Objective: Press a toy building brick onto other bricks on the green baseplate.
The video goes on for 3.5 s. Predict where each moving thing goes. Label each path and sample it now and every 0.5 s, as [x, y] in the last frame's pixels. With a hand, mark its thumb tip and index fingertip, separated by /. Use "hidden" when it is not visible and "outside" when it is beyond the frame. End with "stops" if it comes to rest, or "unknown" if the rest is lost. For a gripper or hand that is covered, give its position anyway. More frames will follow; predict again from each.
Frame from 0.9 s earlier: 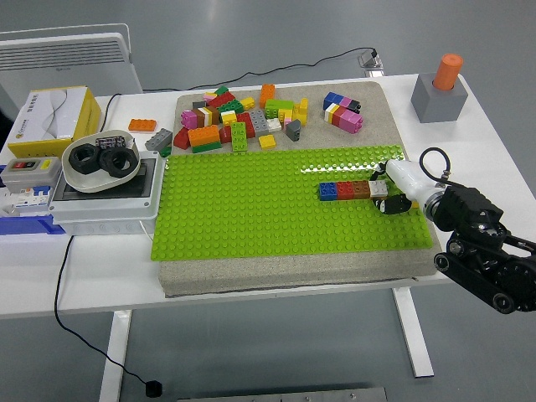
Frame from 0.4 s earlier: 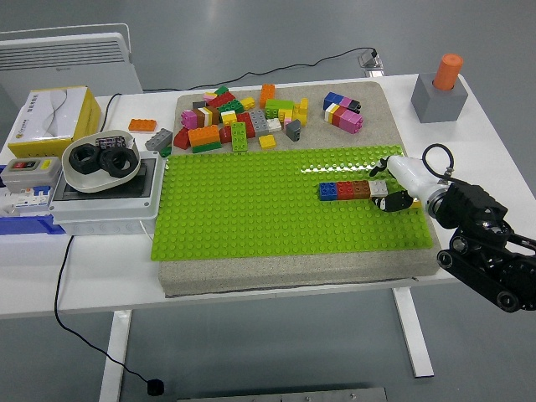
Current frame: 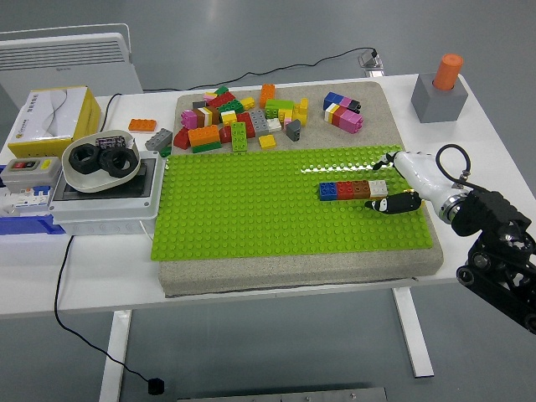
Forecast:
white and black robot hand: [365, 204]/[373, 169] [361, 207]/[376, 177] [362, 214]/[377, 185] [358, 213]/[374, 186] [354, 205]/[370, 179] [354, 185]/[370, 160] [379, 180]/[397, 160] [407, 170]/[425, 152]

